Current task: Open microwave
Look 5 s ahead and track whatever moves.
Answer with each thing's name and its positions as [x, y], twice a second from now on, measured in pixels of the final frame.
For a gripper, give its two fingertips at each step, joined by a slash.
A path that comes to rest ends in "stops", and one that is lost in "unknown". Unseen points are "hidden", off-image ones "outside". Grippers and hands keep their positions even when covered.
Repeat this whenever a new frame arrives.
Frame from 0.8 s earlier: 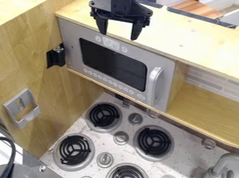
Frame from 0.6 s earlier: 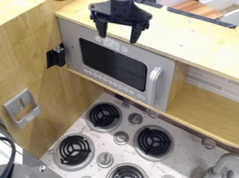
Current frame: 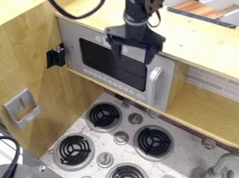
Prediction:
gray microwave door: [115, 65] [115, 65] [115, 65] [115, 65] [113, 67] [108, 71] [103, 76] [103, 76] [103, 76] [103, 76] [97, 79]
black robot gripper: [117, 59]/[147, 64] [129, 72]/[156, 79] [138, 83]/[164, 89] [143, 83]/[160, 87] [139, 86]/[154, 91] [122, 96]/[143, 102] [105, 105]/[132, 112] [108, 85]/[139, 93] [126, 60]/[158, 70] [137, 61]/[168, 71] [123, 75]/[153, 83]

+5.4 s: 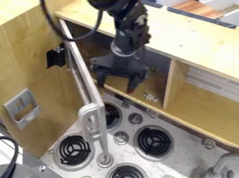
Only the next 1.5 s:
gray microwave door: [84, 85] [65, 90] [54, 92] [51, 93]
black robot gripper: [100, 87]/[130, 93] [66, 94]/[97, 96] [51, 93]/[82, 93] [47, 93]/[77, 92]

